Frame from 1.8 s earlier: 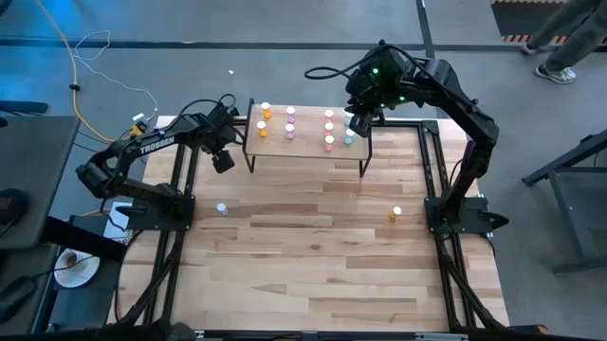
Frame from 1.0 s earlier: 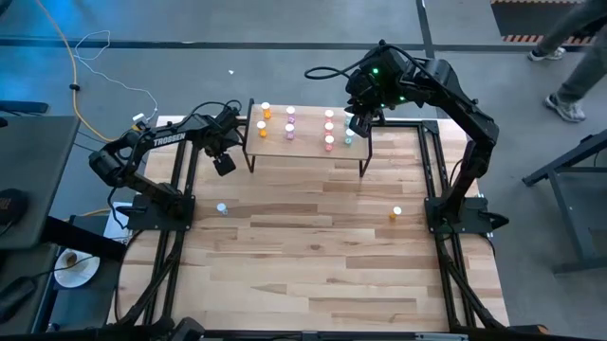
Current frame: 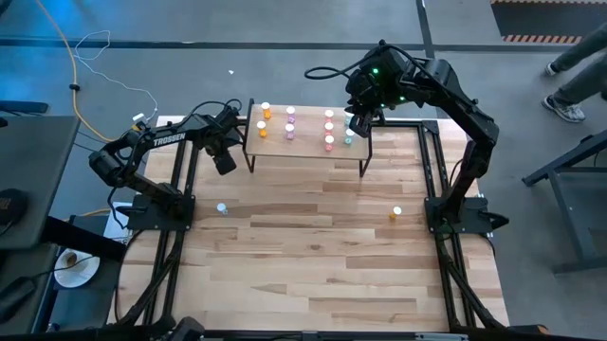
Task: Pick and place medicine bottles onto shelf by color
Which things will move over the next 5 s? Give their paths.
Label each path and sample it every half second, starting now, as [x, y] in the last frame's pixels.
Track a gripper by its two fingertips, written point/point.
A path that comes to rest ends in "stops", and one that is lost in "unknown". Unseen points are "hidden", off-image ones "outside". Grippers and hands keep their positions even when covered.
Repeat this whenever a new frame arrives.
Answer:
robot's left gripper: [219, 153]/[222, 158] [218, 151]/[221, 156] [214, 145]/[217, 150] [216, 152]/[219, 158] [236, 174]/[237, 181] [251, 187]/[251, 193] [260, 203]/[259, 210] [267, 212]/[267, 219] [273, 216]/[272, 223] stops
robot's right gripper: [346, 110]/[348, 105] [346, 111]/[348, 105] [346, 111]/[348, 105] [346, 110]/[348, 105] [346, 111]/[348, 106] [343, 127]/[345, 122] [339, 138]/[342, 133] [338, 147]/[340, 141] stops

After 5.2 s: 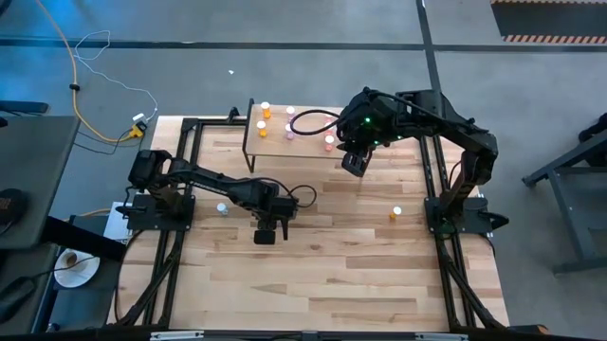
robot's left gripper: [272, 216]/[271, 222] [272, 215]/[271, 223] [272, 215]/[271, 223] [268, 215]/[267, 223] [267, 205]/[265, 214] [257, 193]/[255, 203] [242, 186]/[241, 197] [235, 184]/[234, 195] stops
robot's right gripper: [338, 148]/[340, 142] [339, 148]/[341, 142] [339, 148]/[341, 142] [339, 148]/[341, 142] [339, 148]/[341, 142] [337, 152]/[339, 147] [330, 173]/[333, 167] [325, 199]/[327, 193] [317, 223]/[319, 218] [310, 234]/[313, 229] [311, 240]/[314, 234]

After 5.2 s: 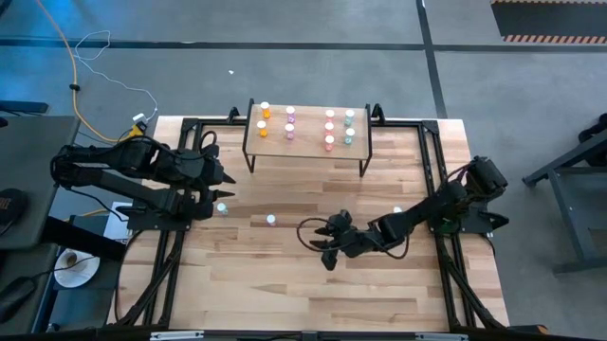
purple bottle with white cap: [271, 221] [271, 221] [271, 221] [271, 221] [271, 221] [271, 221] [270, 219] [269, 213] [273, 200] [279, 183] [285, 170]
robot's right gripper: [310, 242]/[314, 233] [299, 245]/[302, 235] [285, 239]/[291, 227] [271, 233]/[278, 221] [267, 224]/[276, 213] [267, 221]/[273, 213] [267, 219]/[270, 215] [264, 213]/[268, 208] [268, 199]/[272, 194] [282, 185]/[286, 180] [296, 171]/[299, 166]

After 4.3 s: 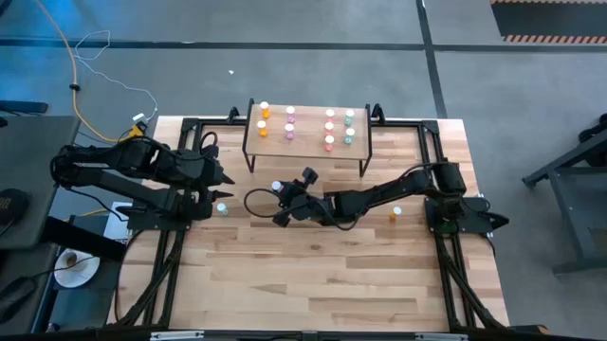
purple bottle with white cap: [277, 189] [283, 175] [288, 162] [294, 149] [292, 148] stops
pink bottle with white cap: [329, 143] hidden hidden hidden hidden hidden hidden [348, 195] stops
robot's right gripper: [274, 188]/[278, 183] [294, 179]/[298, 174] [290, 158]/[294, 153] [289, 149]/[293, 144] [284, 147]/[288, 143] stops

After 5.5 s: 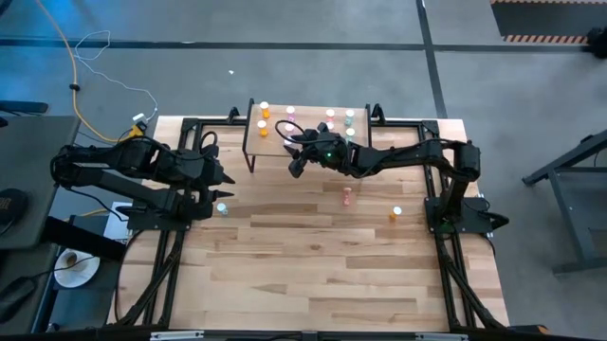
robot's right gripper: [284, 146]/[291, 137] [282, 142]/[289, 134] [282, 142]/[288, 132] [299, 152]/[305, 142] [327, 164]/[334, 155] [346, 179]/[355, 172] [350, 190]/[362, 184] [348, 196]/[358, 190] [349, 200]/[359, 195] [340, 193]/[351, 189] [341, 198]/[351, 194]

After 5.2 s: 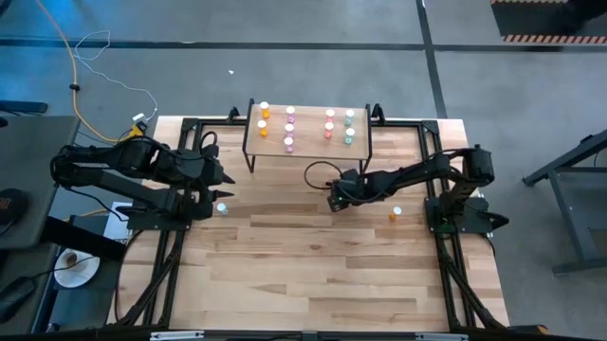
pink bottle with white cap: hidden hidden hidden [329, 179] [330, 164] [324, 155] [315, 148] [310, 145] [309, 144] [311, 144] [315, 146]
robot's right gripper: [340, 199]/[351, 195] [344, 197]/[348, 195] [332, 196]/[336, 193] [322, 181]/[327, 179] [325, 164]/[330, 162] [321, 159]/[326, 156] [311, 147]/[316, 144] [305, 148]/[309, 145] [301, 142]/[305, 138] [308, 149]/[312, 145] [334, 156]/[338, 152]

